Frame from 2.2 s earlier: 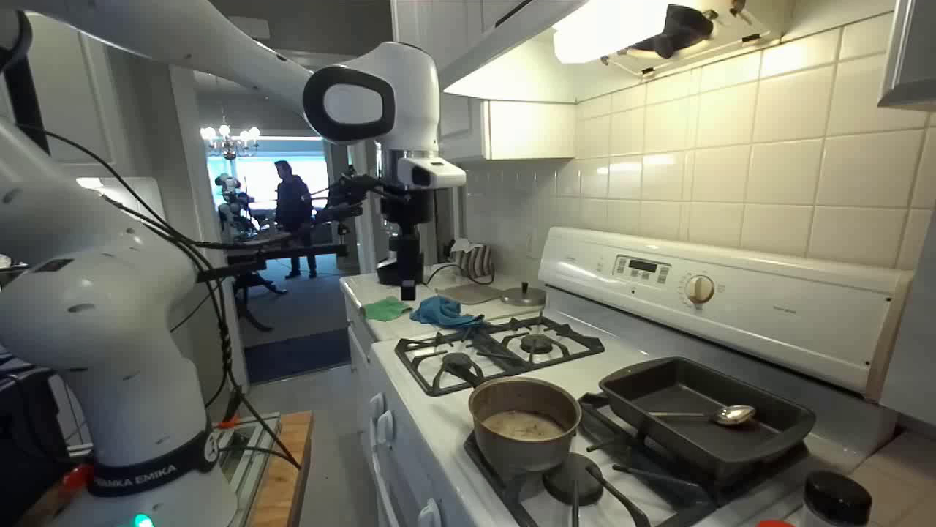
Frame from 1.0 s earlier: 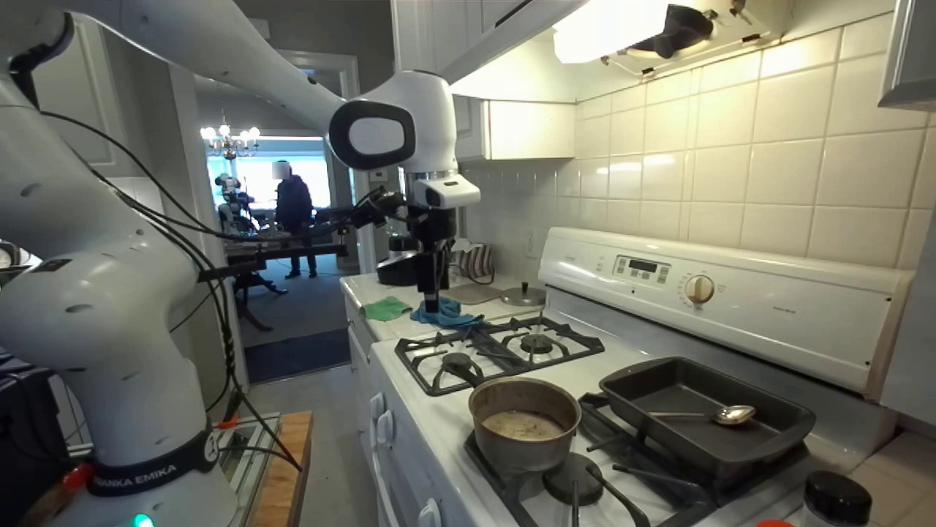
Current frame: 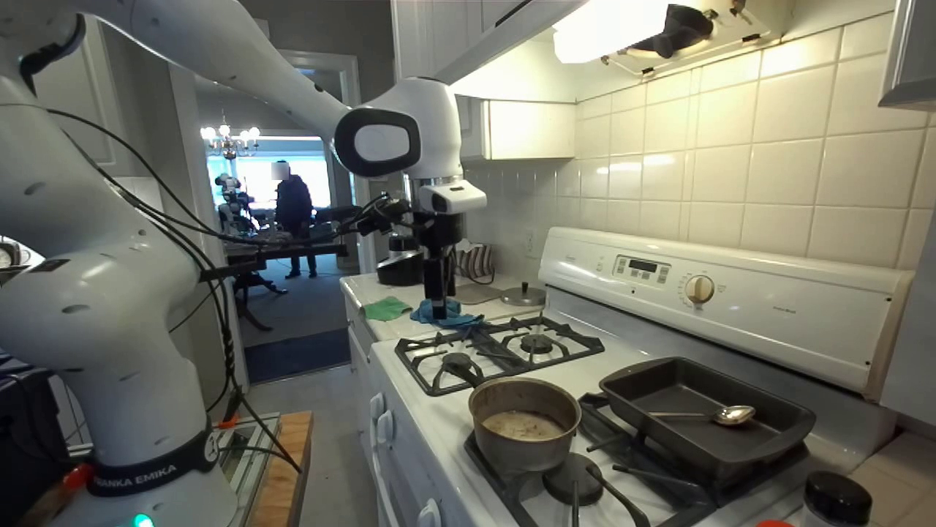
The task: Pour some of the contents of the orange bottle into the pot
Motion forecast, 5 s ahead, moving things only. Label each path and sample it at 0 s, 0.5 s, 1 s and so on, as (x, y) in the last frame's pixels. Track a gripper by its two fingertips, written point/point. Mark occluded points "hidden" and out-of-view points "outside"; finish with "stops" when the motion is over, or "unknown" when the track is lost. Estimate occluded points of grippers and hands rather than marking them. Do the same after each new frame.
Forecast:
gripper: (442, 318)/(451, 297) (453, 338)/(459, 313) (455, 356)/(466, 327) (461, 383)/(478, 349) (521, 434)/(536, 389) (629, 509)/(630, 447) outside/(709, 505) outside outside outside outside

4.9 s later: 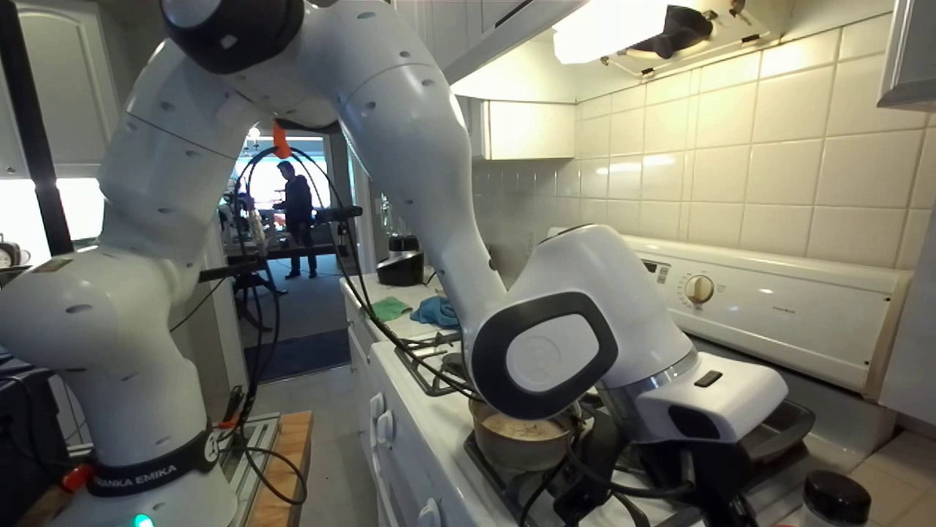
orange spice bottle: hidden hidden (766, 520) (735, 504) (683, 477) (642, 411) (624, 390) (618, 381) (612, 373) (591, 368) (576, 368)
gripper: outside outside outside outside/(700, 508) (707, 484)/(662, 476) (666, 412)/(624, 418) (637, 386)/(601, 398) (635, 382)/(601, 396) (633, 371)/(604, 388) (601, 362)/(582, 378) (584, 364)/(571, 377)

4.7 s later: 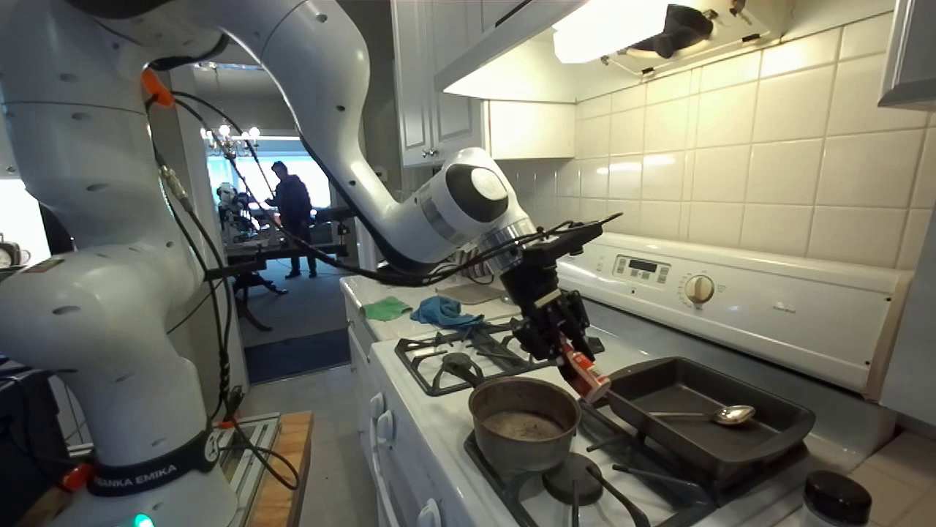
orange spice bottle: (579, 369) (572, 368) (575, 353) (570, 355) (569, 359) (559, 353) (557, 351) (556, 355) (560, 356) (560, 367) (559, 364)
gripper: (589, 362)/(573, 376) (585, 363)/(574, 372) (594, 349)/(585, 351) (587, 353)/(579, 352) (585, 357)/(576, 357) (573, 355)/(564, 352) (574, 348)/(563, 344) (572, 356)/(562, 355) (577, 350)/(566, 351) (575, 363)/(566, 366) (576, 357)/(566, 361)

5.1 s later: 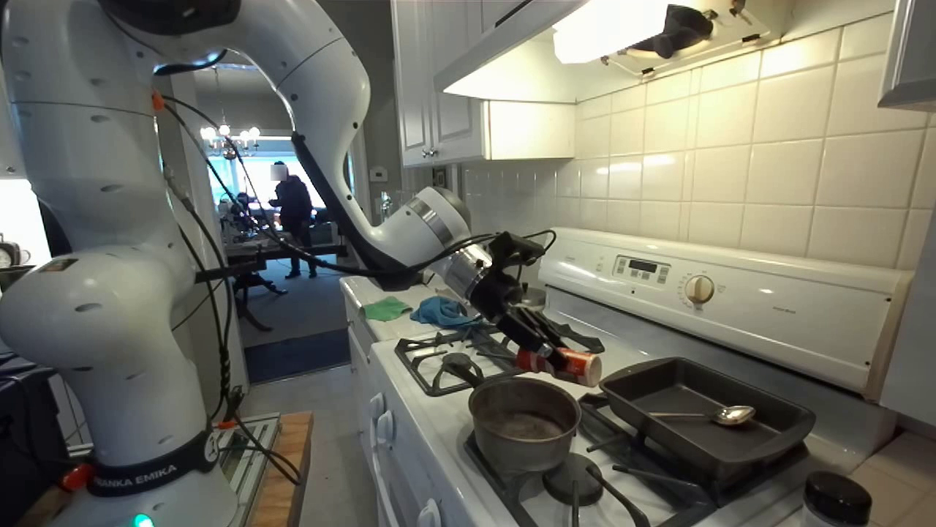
orange spice bottle: (559, 363) (552, 373) (551, 363) (544, 369) (547, 363) (539, 377) (547, 386) (572, 395) (581, 408) (579, 412) (578, 438)
gripper: (573, 359)/(565, 363) (565, 370)/(557, 375) (568, 355)/(559, 360) (557, 365)/(550, 373) (564, 355)/(555, 360) (551, 375)/(541, 380) (559, 377)/(548, 386) (583, 383)/(568, 400) (594, 397)/(572, 423) (593, 404)/(569, 430) (592, 427)/(566, 453)

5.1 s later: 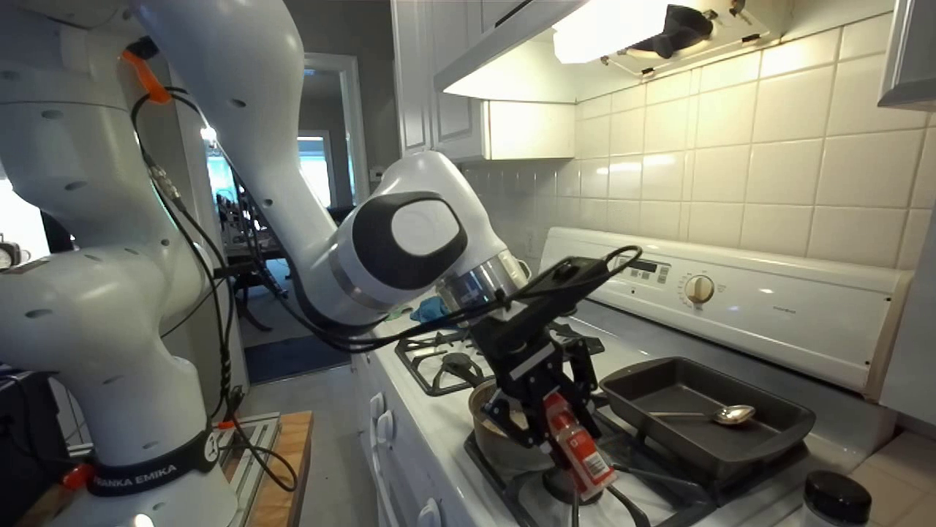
orange spice bottle: (578, 444) (579, 491) (582, 452) (616, 472) (626, 486) hidden hidden hidden hidden hidden hidden
gripper: (593, 437)/(565, 463) (595, 485)/(562, 509) (601, 446)/(569, 467) (651, 467)/(607, 493) (645, 466)/(603, 492) (665, 493)/(617, 514) (694, 506)/(644, 526) outside outside outside outside

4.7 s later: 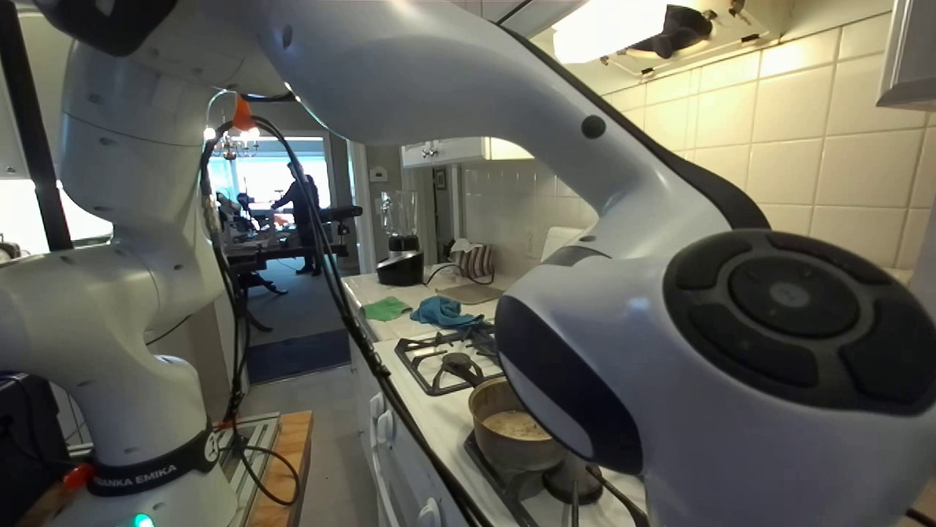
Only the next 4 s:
gripper: outside outside outside outside outside (671, 462)/(594, 504) (639, 408)/(562, 434) (623, 388)/(544, 387) (609, 355)/(545, 346)

